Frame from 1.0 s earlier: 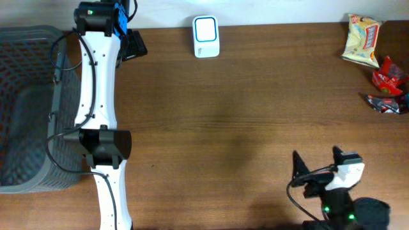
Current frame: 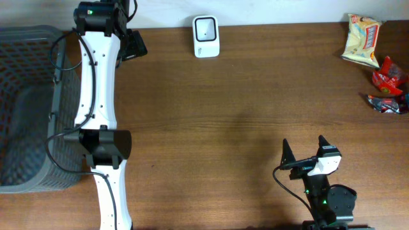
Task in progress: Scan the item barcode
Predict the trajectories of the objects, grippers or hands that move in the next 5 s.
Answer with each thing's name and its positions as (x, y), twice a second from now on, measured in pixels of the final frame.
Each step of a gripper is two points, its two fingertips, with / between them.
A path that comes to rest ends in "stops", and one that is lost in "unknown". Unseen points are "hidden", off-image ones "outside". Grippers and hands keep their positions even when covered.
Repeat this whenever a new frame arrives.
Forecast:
robot's left gripper: (103, 64)/(135, 53) (103, 64)/(135, 53) (103, 64)/(135, 53) (109, 52)/(148, 48) (101, 102)/(141, 99) (92, 164)/(129, 157) (93, 142)/(130, 138) (101, 147)/(135, 144) stops

